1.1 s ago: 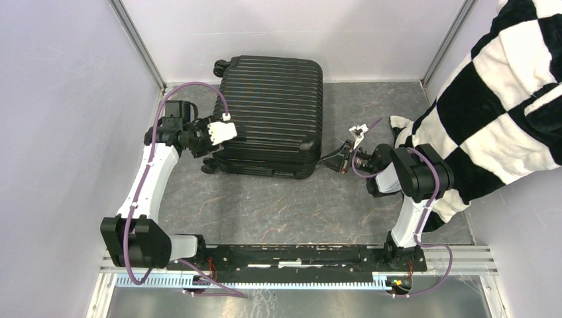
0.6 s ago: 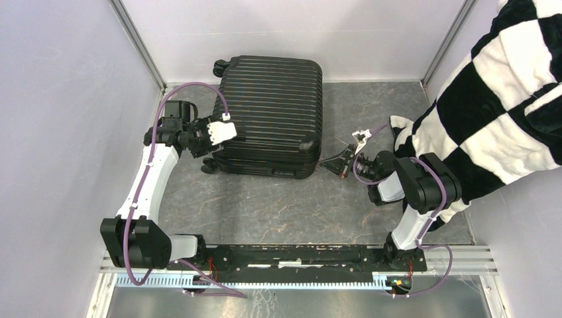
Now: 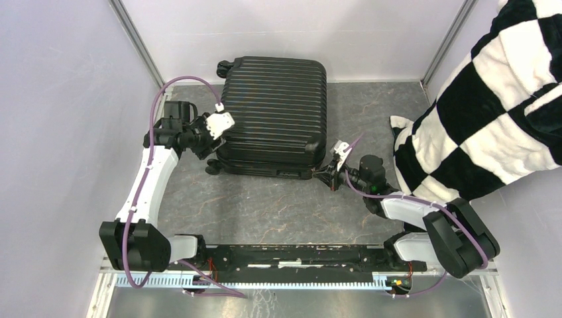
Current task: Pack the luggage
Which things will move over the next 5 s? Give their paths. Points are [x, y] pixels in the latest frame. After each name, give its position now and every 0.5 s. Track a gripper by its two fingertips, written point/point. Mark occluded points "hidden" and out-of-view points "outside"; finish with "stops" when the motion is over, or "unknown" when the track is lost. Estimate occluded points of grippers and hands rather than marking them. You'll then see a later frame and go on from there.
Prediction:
black ribbed hard-shell suitcase: [272, 118] [272, 118] [272, 118] [272, 118] [277, 118] [287, 119] [290, 119] [296, 119] [297, 119] [297, 121] [289, 128]
robot's left gripper: [205, 135]/[214, 148] [229, 136]/[229, 136] [188, 128]/[204, 150] [193, 130]/[204, 153] [215, 142]/[218, 152] [241, 159]/[244, 169] [249, 164]/[256, 174] [264, 169]/[271, 178] [271, 169]/[278, 178] [270, 167]/[275, 177] [245, 173]/[250, 185]
robot's right gripper: [312, 174]/[312, 174] [298, 177]/[298, 177] [301, 175]/[301, 175] [301, 176]/[301, 176] [309, 170]/[309, 170] [328, 159]/[328, 159] [314, 169]/[314, 169] [296, 182]/[296, 182] [283, 184]/[283, 184] [273, 190]/[281, 180] [328, 125]/[351, 119]

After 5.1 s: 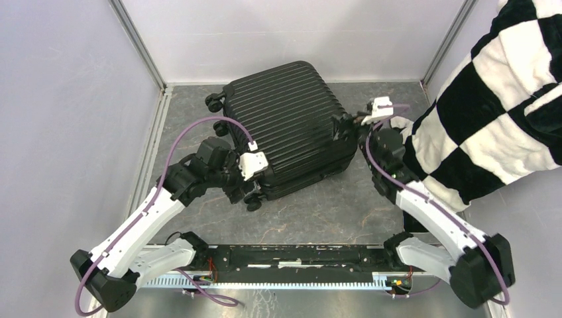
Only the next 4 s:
robot's left gripper: [242, 169]/[251, 191] [217, 142]/[233, 158] [204, 149]/[222, 158] [211, 127]/[229, 134] [214, 105]/[235, 111] [193, 140]/[214, 141] [198, 152]/[219, 151] [206, 150]/[227, 152] [205, 150]/[226, 152]
robot's right gripper: [334, 115]/[358, 111] [356, 107]/[376, 110] [348, 109]/[363, 111] [338, 119]/[352, 119] [342, 122]/[360, 122] [387, 133]/[413, 141] [394, 156]/[419, 163] [385, 158]/[411, 162] [383, 154]/[409, 157]

